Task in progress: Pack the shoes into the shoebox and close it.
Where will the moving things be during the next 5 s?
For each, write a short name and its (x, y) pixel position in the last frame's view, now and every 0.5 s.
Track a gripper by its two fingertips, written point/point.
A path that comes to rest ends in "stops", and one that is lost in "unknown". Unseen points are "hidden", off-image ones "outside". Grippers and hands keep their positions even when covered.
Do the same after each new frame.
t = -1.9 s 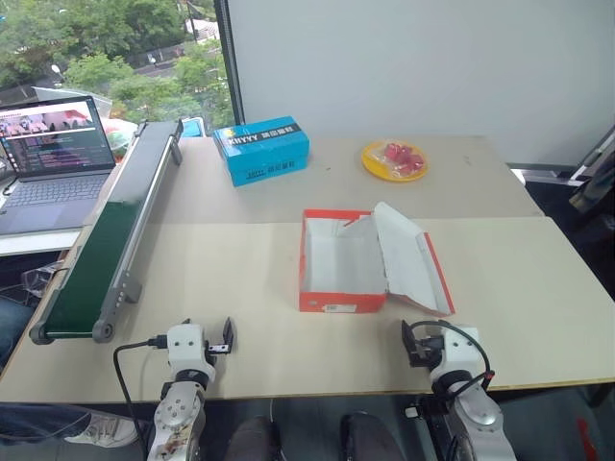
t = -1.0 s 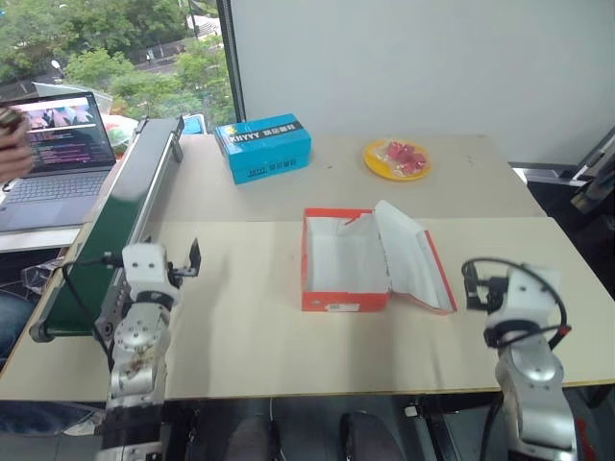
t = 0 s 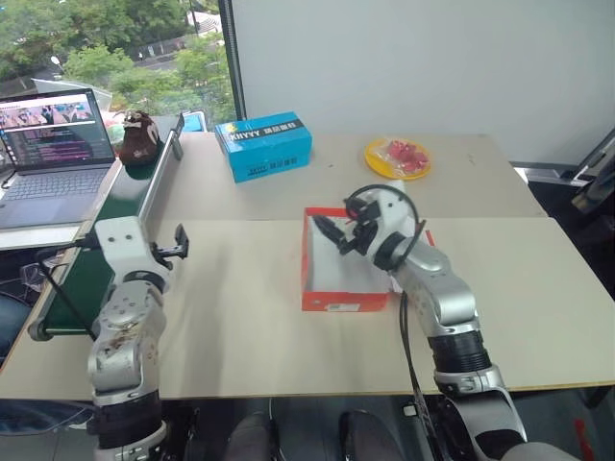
brown shoe with white laces: (139, 139) (124, 163) (103, 192) (98, 215) (100, 230) (215, 177) (307, 163) (325, 168) (354, 160) (345, 223) (358, 251)
left gripper: (129, 225)/(181, 224) (50, 231)/(104, 231) (50, 226)/(102, 228) (57, 229)/(98, 232) (71, 226)/(102, 230) (198, 175)/(223, 185) (292, 164)/(309, 172) (304, 169)/(322, 178) (265, 168)/(292, 174) (254, 198)/(281, 209) (254, 206)/(281, 218)
right gripper: (312, 215)/(349, 201) (288, 248)/(312, 225) (285, 246)/(310, 223) (285, 249)/(311, 228) (285, 252)/(312, 232) (287, 168)/(297, 173) (318, 152)/(329, 156) (330, 153)/(340, 157) (360, 149)/(369, 153) (344, 208)/(349, 213) (349, 234)/(354, 241)

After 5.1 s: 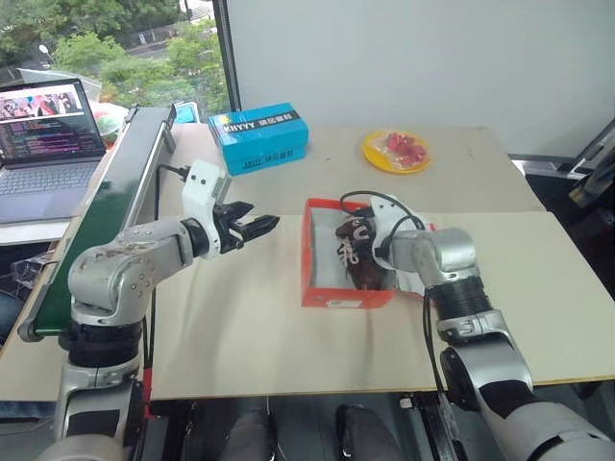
brown shoe with white laces: hidden (140, 95) (132, 131) (128, 154) (114, 179) (101, 205) (87, 231) (224, 134) (302, 155) (311, 156) (328, 177)
left gripper: (254, 206)/(281, 218) (245, 210)/(272, 222) (191, 205)/(230, 211) (99, 250)/(148, 251) (75, 249)/(127, 249) (62, 248)/(114, 247) (50, 247)/(102, 246) (192, 154)/(237, 158) (274, 167)/(309, 176) (284, 171)/(318, 179) (259, 182)/(297, 190)
right gripper: (352, 237)/(357, 244) (351, 226)/(357, 240) (331, 169)/(366, 161) (285, 231)/(311, 211) (294, 249)/(319, 227) (297, 249)/(322, 225) (300, 249)/(325, 224) (339, 106)/(347, 121) (343, 122)/(351, 136) (346, 125)/(353, 137) (353, 146)/(358, 158)

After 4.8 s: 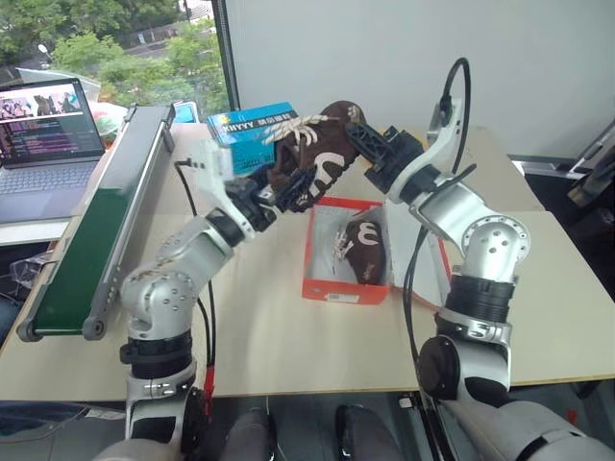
brown shoe with white laces: (316, 156) (345, 209) (343, 229) (340, 249) (338, 257) (338, 258) (339, 259) (339, 259) (339, 259) hidden hidden
left gripper: (275, 163)/(316, 168) (236, 211)/(269, 223) (242, 216)/(275, 230) (248, 220)/(281, 236) (257, 223)/(287, 243) (277, 223)/(301, 251) (289, 224)/(308, 256) (294, 226)/(310, 261) (296, 226)/(310, 262) (285, 221)/(303, 255) (274, 216)/(296, 249)
right gripper: (347, 125)/(354, 137) (361, 179)/(364, 189) (347, 199)/(352, 209) (332, 219)/(339, 228) (333, 223)/(344, 234) (360, 235)/(368, 243) (384, 255)/(397, 256) (408, 280)/(429, 271) (424, 287)/(449, 273) (384, 256)/(404, 251) (345, 226)/(359, 229)

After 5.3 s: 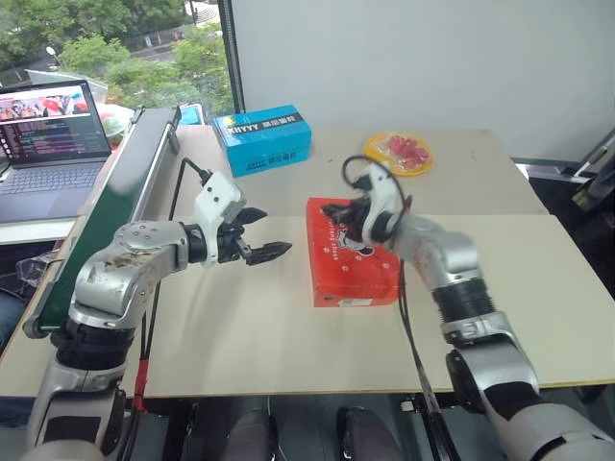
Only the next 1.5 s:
left gripper: (268, 213)/(292, 245) (261, 218)/(287, 249) (234, 236)/(266, 256) (202, 258)/(240, 266)
right gripper: (321, 207)/(332, 216) (319, 231)/(327, 234) (369, 243)/(391, 243) (421, 265)/(461, 266)

